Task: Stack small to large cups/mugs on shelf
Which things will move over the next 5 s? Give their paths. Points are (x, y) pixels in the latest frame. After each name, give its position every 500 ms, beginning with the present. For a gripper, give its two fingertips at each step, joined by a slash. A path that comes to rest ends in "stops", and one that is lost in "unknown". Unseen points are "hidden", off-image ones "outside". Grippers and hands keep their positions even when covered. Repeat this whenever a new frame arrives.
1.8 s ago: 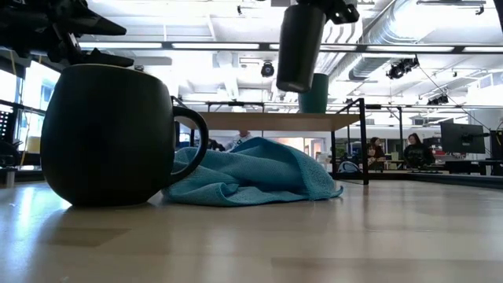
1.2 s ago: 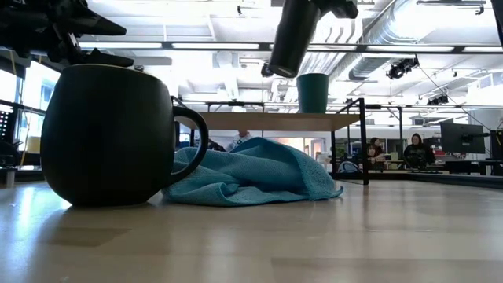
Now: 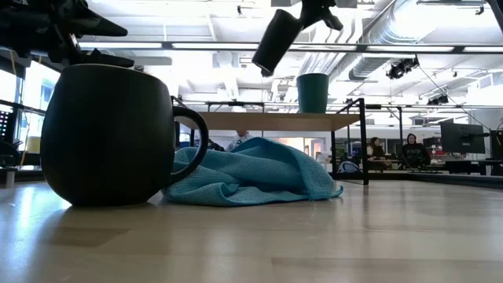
tall dark gray cup: (277, 42) (273, 51) (269, 60) (267, 66) (268, 72) (268, 79) (269, 84) (273, 86) stops
robot's right gripper: (295, 32)/(295, 32) (285, 41)/(285, 41) (287, 53)/(287, 53) (283, 54)/(283, 54) (285, 59)/(285, 59) (280, 69)/(280, 69) (283, 70)/(283, 70) (286, 72)/(286, 72) stops

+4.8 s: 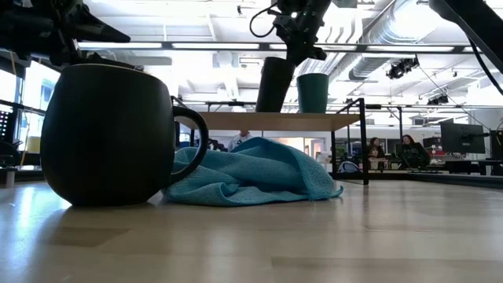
robot's right gripper: (287, 72)/(287, 72) (287, 72)/(287, 72) (285, 71)/(285, 71) (286, 72)/(286, 72) (288, 73)/(288, 73) (288, 73)/(288, 73) (286, 72)/(286, 72) (283, 70)/(286, 73) (281, 75)/(283, 77) (278, 76)/(281, 78) (274, 74)/(276, 76)

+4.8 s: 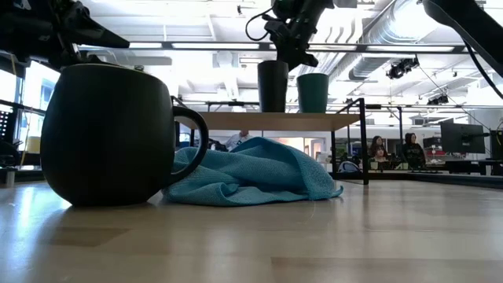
tall dark gray cup: (273, 87) (272, 87) (269, 87) (267, 87) (265, 87) stops
robot's right gripper: (275, 75)/(278, 77) (274, 74)/(276, 76) (269, 77)/(272, 79) (265, 80)/(268, 83) (263, 79)/(266, 82) (260, 77)/(263, 80) (259, 77)/(262, 79) (259, 76)/(262, 79) (259, 76)/(264, 80) (258, 74)/(262, 79) (262, 77)/(267, 81)

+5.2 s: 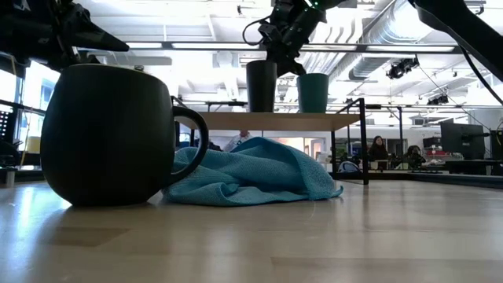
robot's left gripper: (132, 74)/(128, 51) (132, 74)/(128, 51) (132, 74)/(129, 50) (132, 74)/(129, 50) (132, 74)/(129, 50) (131, 74)/(128, 48) (132, 67)/(128, 39) (131, 45)/(122, 11) (144, 34)/outside (164, 7)/outside (169, 13)/outside
robot's right gripper: (262, 77)/(266, 81) (264, 69)/(268, 74) (282, 31)/(285, 36) outside outside outside outside outside outside outside outside

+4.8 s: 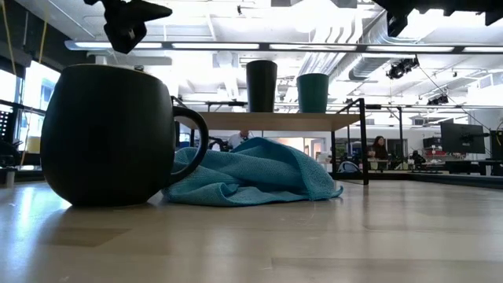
robot's left gripper: (170, 10)/outside (168, 15)/outside (133, 66)/(125, 38) (156, 70)/(143, 48) (172, 61)/(164, 35) (179, 62)/(177, 38) (145, 84)/(139, 62) (124, 108)/(114, 92) (126, 123)/(117, 111) (132, 117)/(129, 113) (139, 117)/(138, 117)
robot's right gripper: outside outside (384, 8)/(378, 18) (382, 12)/(376, 22) (380, 19)/(375, 30) (380, 19)/(375, 30) (380, 19)/(375, 30) (381, 17)/(376, 28) (383, 15)/(377, 26) (383, 17)/(377, 27) (381, 25)/(376, 35)

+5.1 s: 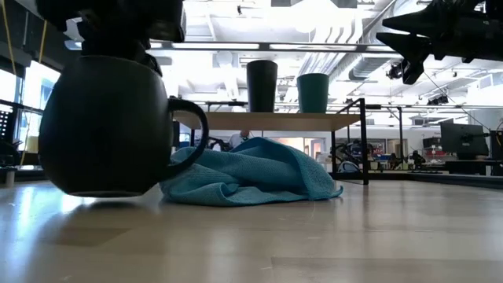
large black mug: (111, 127) (122, 141) (129, 143) (126, 143) (122, 143) (120, 142) (115, 140) (111, 138) (98, 138) (127, 113) (141, 116)
robot's left gripper: (139, 117)/(139, 117) (153, 119)/(151, 119) (159, 124)/(155, 125) (153, 126)/(146, 126) (142, 129)/(137, 127) (119, 131)/(120, 130) (89, 130)/(98, 126) (90, 129)/(94, 127) (98, 130)/(98, 130) (150, 94)/(149, 94) (155, 111)/(155, 111)

